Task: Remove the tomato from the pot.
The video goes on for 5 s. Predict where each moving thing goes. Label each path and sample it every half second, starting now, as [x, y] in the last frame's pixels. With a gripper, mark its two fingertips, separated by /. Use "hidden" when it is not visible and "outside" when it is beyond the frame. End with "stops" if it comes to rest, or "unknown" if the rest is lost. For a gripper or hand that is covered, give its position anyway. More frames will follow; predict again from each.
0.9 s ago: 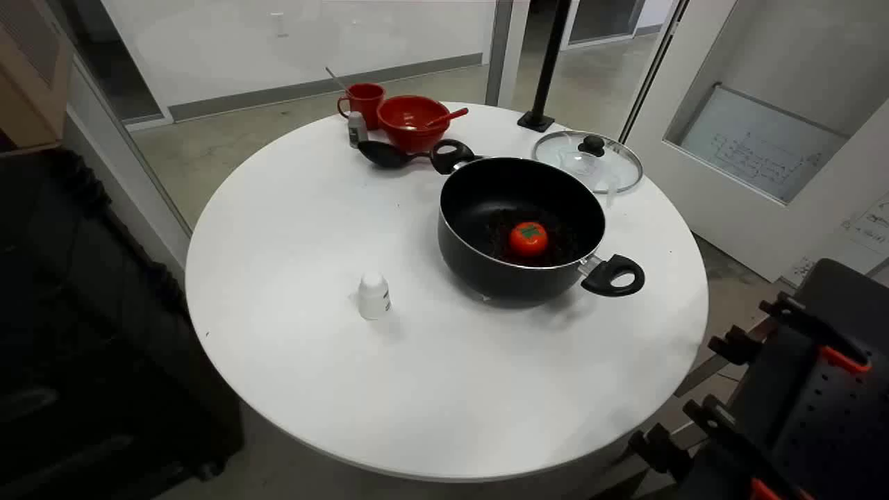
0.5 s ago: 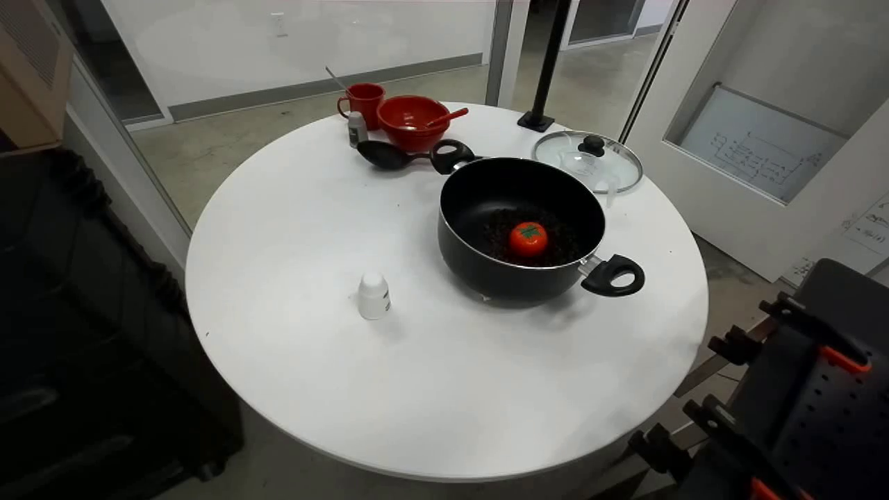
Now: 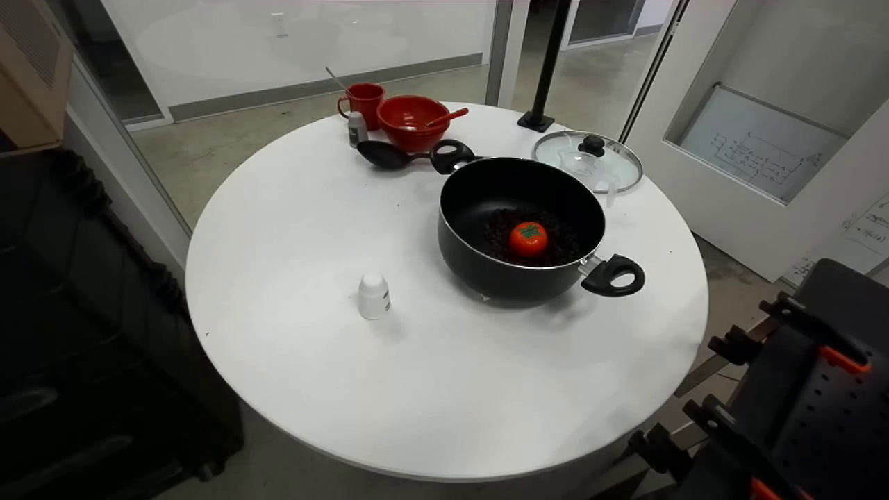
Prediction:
gripper: outside outside [666, 73]/[620, 95] [635, 136]/[592, 162] [603, 164]/[563, 189] [579, 177]/[540, 203] [567, 191]/[530, 219] [563, 198]/[526, 225] [560, 215]/[526, 242] [551, 213]/[517, 240] [547, 230]/[517, 254]

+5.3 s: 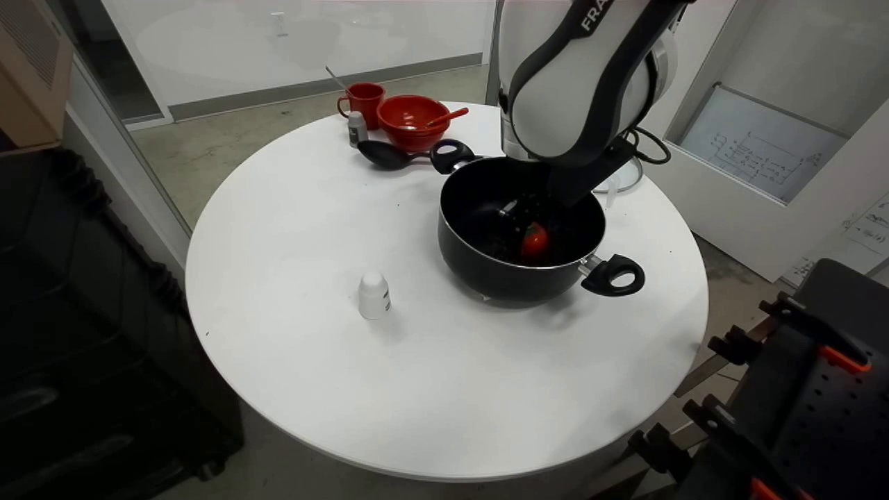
red tomato: [529, 239] [538, 220] [561, 161] [599, 127] [653, 150] [660, 179] [649, 205] [638, 232] stops
gripper: [540, 235]/[518, 253] [548, 224]/[526, 242] [575, 160]/[550, 174] [609, 123]/[583, 133] [674, 149]/[646, 157] [673, 198]/[646, 207] [654, 229]/[630, 241] [650, 232]/[624, 245] [652, 229]/[617, 246] [670, 192]/[634, 206] [679, 118]/[644, 133]

